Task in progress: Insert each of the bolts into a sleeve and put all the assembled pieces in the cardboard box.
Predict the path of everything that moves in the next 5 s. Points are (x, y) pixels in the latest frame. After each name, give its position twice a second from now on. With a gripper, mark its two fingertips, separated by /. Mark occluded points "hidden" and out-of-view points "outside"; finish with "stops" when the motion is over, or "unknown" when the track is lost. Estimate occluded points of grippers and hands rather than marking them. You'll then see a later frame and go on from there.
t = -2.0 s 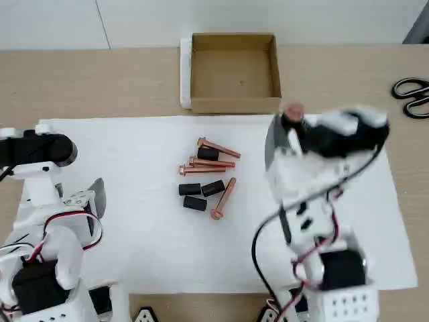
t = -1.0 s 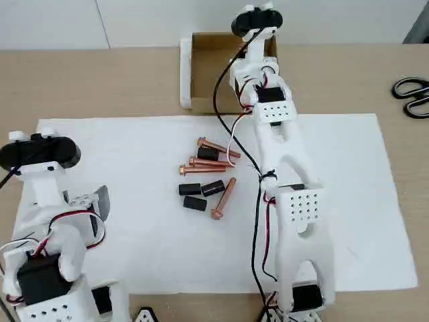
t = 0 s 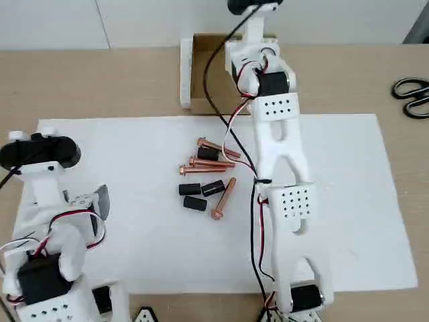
left gripper: (101, 187)/(105, 185) (101, 187)/(105, 185) (101, 187)/(105, 185) (91, 189)/(95, 187) (42, 199)/(46, 197) (22, 203)/(26, 201) stops
right gripper: (244, 72)/(266, 69) (229, 95)/(253, 88) (227, 107)/(251, 99) (209, 166)/(226, 153) (195, 199)/(208, 183) (189, 213)/(200, 195) (188, 214)/(200, 196) (188, 215)/(199, 196) (188, 213)/(198, 198) (189, 211)/(197, 200) (192, 203)/(201, 193)

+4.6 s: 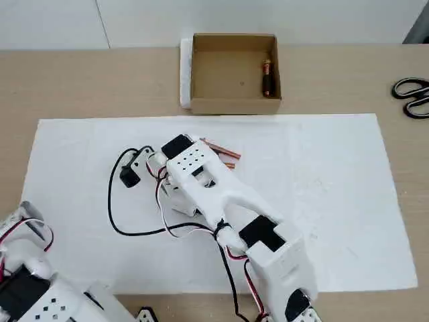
copper bolt: hidden hidden (223, 199) (223, 199) (223, 199) (223, 199) (223, 199) (221, 197) (221, 197) hidden (214, 190)
black sleeve: (194, 206) (199, 197) (204, 188) (247, 171) (291, 161) (298, 162) (298, 162) (298, 162) (298, 162) (299, 162) (308, 162)
left gripper: (22, 203)/(26, 201) (22, 203)/(26, 201) (22, 203)/(26, 201) (63, 187)/(87, 185) (122, 164)/(159, 168) (183, 168)/(212, 180) (205, 189)/(227, 205) (209, 197)/(225, 209) (212, 197)/(219, 205) (208, 197)/(215, 205) (202, 192)/(207, 200)
right gripper: (189, 210)/(197, 201) (193, 201)/(202, 191) (198, 192)/(206, 182) (240, 173)/(252, 167) (284, 160)/(298, 159) (290, 160)/(305, 160) (290, 160)/(305, 160) (290, 160)/(305, 160) (290, 160)/(305, 160) (292, 160)/(306, 160) (301, 160)/(316, 161)

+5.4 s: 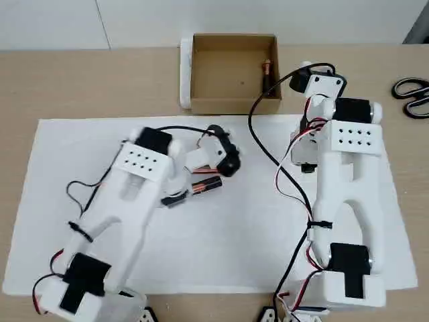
copper bolt: (183, 193) (144, 181) (143, 179) (142, 178) (142, 177) (142, 176) (142, 175) (142, 174) (142, 174) (142, 174) (142, 178)
left gripper: (172, 191)/(174, 199) (134, 177)/(134, 186) (133, 175)/(134, 185) (131, 170)/(132, 180) (129, 168)/(132, 175) (130, 179)/(136, 178) (131, 190)/(140, 181) (133, 193)/(141, 177) (134, 188)/(145, 168) (127, 186)/(136, 167) (127, 182)/(132, 170)

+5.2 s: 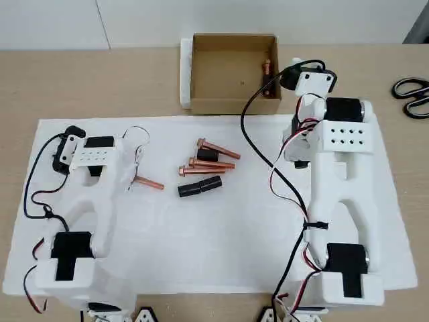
copper bolt: (141, 180) (141, 191) (140, 202) (139, 200) (139, 195) (138, 190) (135, 182) (134, 177) (133, 169) (133, 159) (141, 110)
black sleeve: (302, 158) (302, 158) (302, 158) (302, 158) (302, 158) (302, 158) hidden hidden hidden (277, 154) (252, 158)
left gripper: (127, 180)/(131, 171) (131, 184)/(137, 180) (135, 188)/(144, 188) (134, 185)/(144, 186) (133, 181)/(142, 181) (131, 177)/(141, 175) (130, 168)/(139, 167) (129, 163)/(138, 162) (128, 155)/(137, 154) (126, 145)/(136, 144) (134, 98)/(145, 96)
right gripper: (294, 156)/(309, 156) (294, 156)/(309, 156) (294, 156)/(309, 156) (294, 156)/(309, 156) (294, 156)/(309, 156) (294, 156)/(309, 156) (309, 146)/(325, 146) (299, 148)/(316, 146) (283, 151)/(300, 147) (267, 152)/(284, 148) (243, 157)/(260, 151)

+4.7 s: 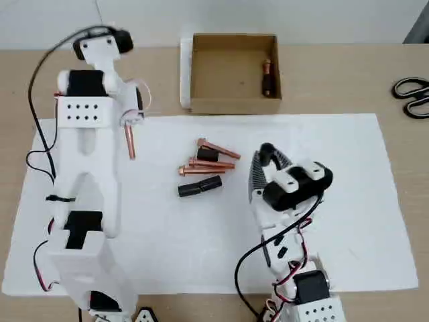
copper bolt: (129, 136) (149, 93) (159, 102) (168, 112) (186, 121) (201, 129) (209, 136) (208, 137) (208, 142) (209, 147) (210, 148)
black sleeve: (266, 154) (243, 160) (234, 166) (225, 173) (218, 177) (214, 180) (214, 180) stops
left gripper: (122, 122)/(132, 120) (141, 82)/(153, 79) (151, 94)/(164, 92) (162, 106)/(175, 104) (179, 115)/(193, 114) (195, 123)/(209, 123) (203, 129)/(217, 131) (200, 129)/(215, 131) (201, 135)/(216, 137) (202, 139)/(217, 141) (204, 140)/(218, 143)
right gripper: (257, 152)/(273, 148) (234, 160)/(251, 154) (225, 167)/(242, 159) (216, 174)/(232, 165) (209, 178)/(225, 169) (205, 181)/(221, 171) (206, 182)/(222, 172) stops

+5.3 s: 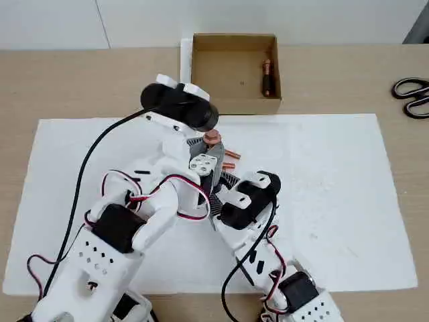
copper bolt: (211, 148) (210, 146) (209, 147) (208, 152) (207, 156) (208, 165) (212, 169) (213, 176) (220, 174) (254, 153) hidden
black sleeve: (215, 183) (215, 183) (215, 183) (215, 183) (215, 184) (215, 184) hidden (215, 181) (221, 177) (254, 155) hidden
left gripper: (205, 139)/(219, 143) (203, 138)/(217, 140) (201, 141)/(215, 141) (200, 145)/(214, 146) (199, 152)/(214, 152) (198, 162)/(215, 161) (190, 166)/(225, 169) (178, 158)/(225, 160) (146, 142)/(196, 136) (81, 138)/(129, 128) (74, 147)/(119, 145)
right gripper: (206, 184)/(222, 173) (206, 184)/(222, 173) (206, 184)/(222, 173) (206, 184)/(222, 173) (206, 185)/(221, 174) (206, 186)/(221, 174) (206, 183)/(223, 172) (206, 183)/(223, 172) (212, 177)/(229, 168) (245, 153)/(262, 147) (246, 75)/(262, 70)

